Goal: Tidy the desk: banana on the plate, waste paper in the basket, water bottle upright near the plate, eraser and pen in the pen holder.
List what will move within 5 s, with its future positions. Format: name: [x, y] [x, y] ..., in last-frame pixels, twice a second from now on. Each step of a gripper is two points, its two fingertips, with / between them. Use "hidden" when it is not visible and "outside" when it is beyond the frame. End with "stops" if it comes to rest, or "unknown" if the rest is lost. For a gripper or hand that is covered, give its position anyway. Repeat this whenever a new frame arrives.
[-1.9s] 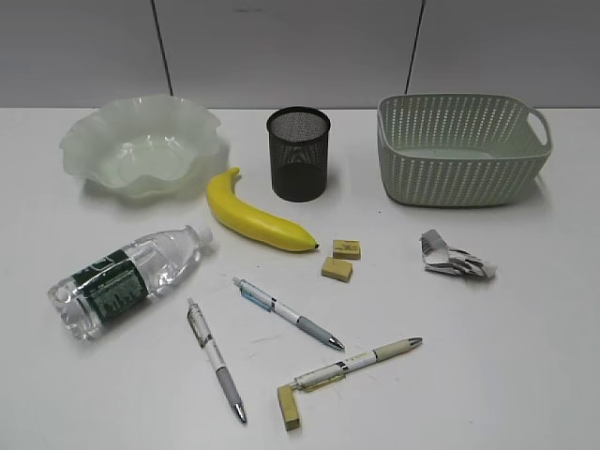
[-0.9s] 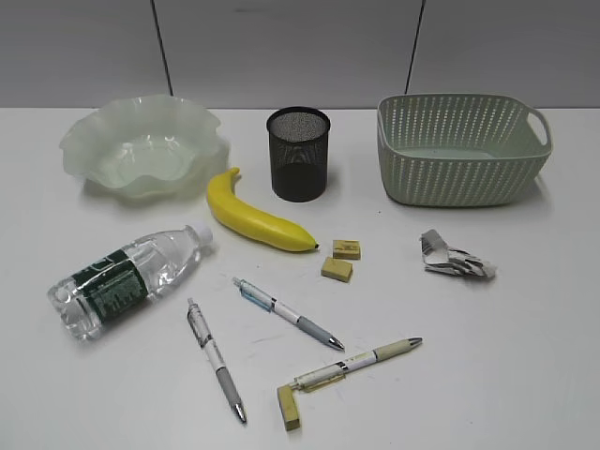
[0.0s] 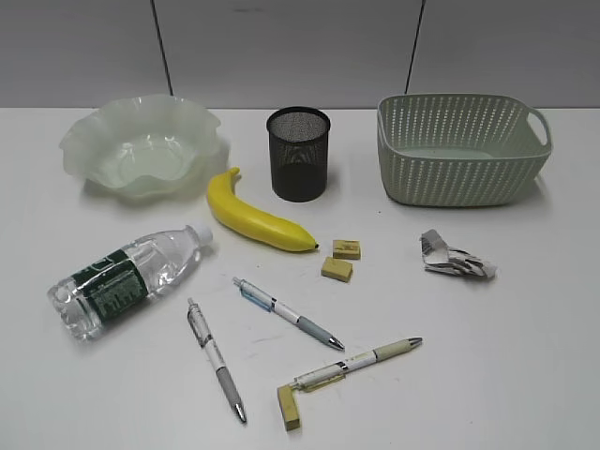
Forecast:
yellow banana: [255, 217] [255, 217] [255, 217] [255, 217] [255, 217] [255, 217] [252, 217] [243, 214] [260, 121] [179, 29] [148, 80]
robot's left gripper: outside outside [17, 81]/[57, 96] [201, 152]/[222, 178] [228, 187]/[234, 219] [249, 191]/[251, 223] [262, 209]/[263, 241] [263, 218]/[261, 239] [281, 127]/[280, 154] [200, 23]/[208, 52] [154, 92]/[164, 113]

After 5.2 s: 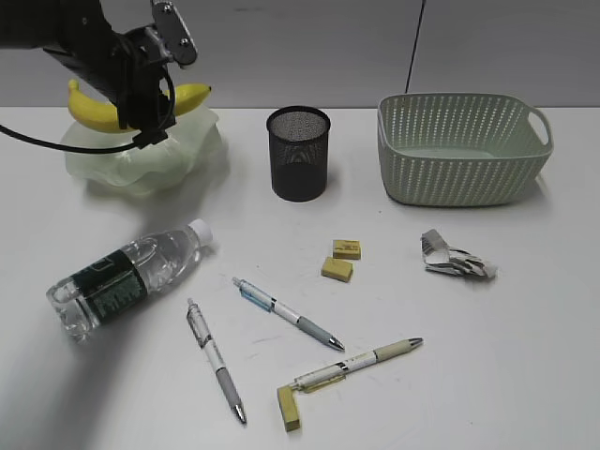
yellow banana: [134, 108] [146, 145] [151, 159] stops
crumpled waste paper: [455, 257] [455, 257] [455, 257] [455, 257] [455, 257] [455, 257] [455, 257] [455, 257] [455, 257] [458, 259] [465, 245]
robot's left gripper: [159, 103]/[169, 122] [145, 75]/[164, 103] [40, 26]/[78, 47] outside outside stops
robot's right gripper: outside outside outside outside outside outside outside outside [476, 202]/[516, 170] [439, 271]/[469, 244] [448, 270]/[459, 262]

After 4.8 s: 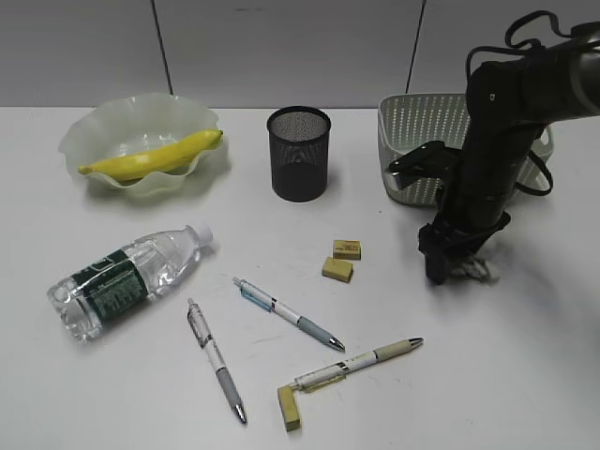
crumpled waste paper: [464, 262] [467, 210] [447, 192] [426, 173] [406, 155] [414, 161] stops
robot's left gripper: outside outside outside outside outside outside outside outside outside outside [45, 218]/[93, 233]
robot's right gripper: [438, 278]/[465, 256] [455, 207]/[458, 205] [443, 16]/[447, 14] [394, 121]/[417, 110] [398, 74]/[442, 57] [481, 77]/[535, 59] outside outside outside stops

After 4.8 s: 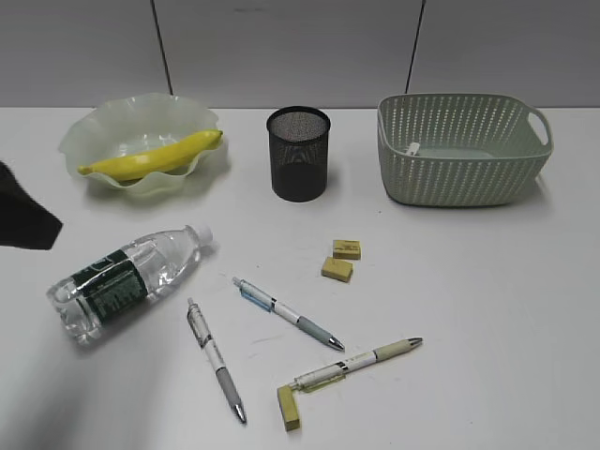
clear water bottle with green label: [127, 279] [127, 279] [127, 279] [128, 280] [130, 285] [129, 283] [116, 258] [95, 220] [58, 198] [69, 170] [126, 205]
robot's left gripper: outside/[43, 234] [107, 217]/[147, 242] [141, 221]/[176, 247] [137, 230]/[170, 259] [144, 249]/[175, 278] [147, 265]/[172, 288] [147, 231]/[175, 253] [115, 191]/[149, 215] [45, 177]/[94, 184] [55, 143]/[102, 145] [125, 183]/[165, 191]

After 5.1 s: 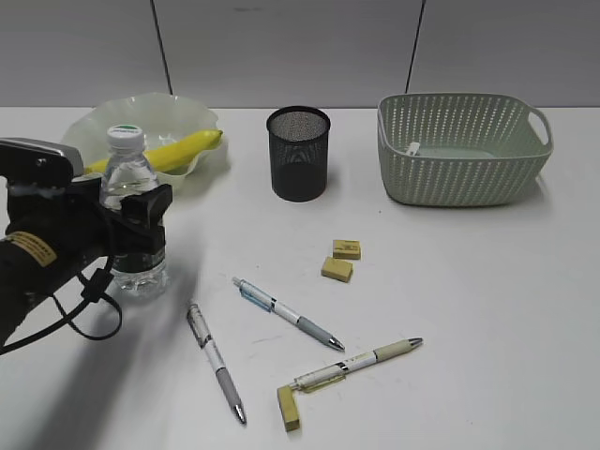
robot's left gripper: [127, 185]/[167, 193] [134, 183]/[173, 189] [127, 183]/[177, 191] [84, 146]/[141, 154] [14, 111]/[75, 116] outside outside outside stops
robot's right gripper: outside outside outside outside outside outside outside outside outside [523, 145]/[574, 127] [349, 209]/[384, 187]

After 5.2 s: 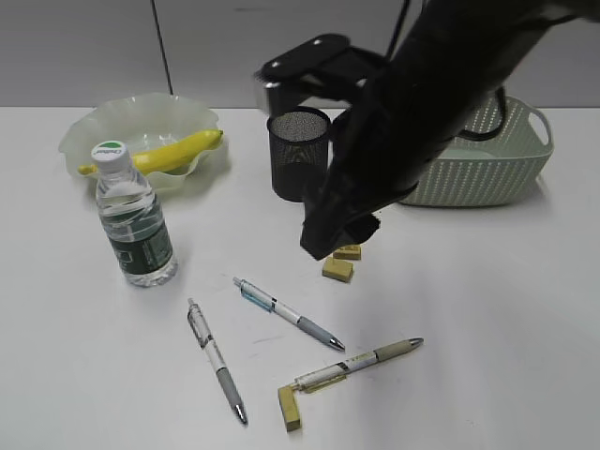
white pen with blue clip and grip: [289, 314] [289, 314] [289, 314] [290, 314] [290, 313] [286, 295] [278, 120] [293, 45] [294, 67] [295, 90] [298, 113]
robot's right gripper: [310, 247]/[339, 216] [273, 278]/[295, 251] [269, 308]/[289, 283] [279, 314]/[297, 287] [271, 314]/[289, 290] [272, 297]/[278, 288] [264, 108]/[273, 101] [292, 16]/[302, 14] [288, 57]/[298, 55] [278, 73]/[307, 67] [285, 72]/[322, 61]

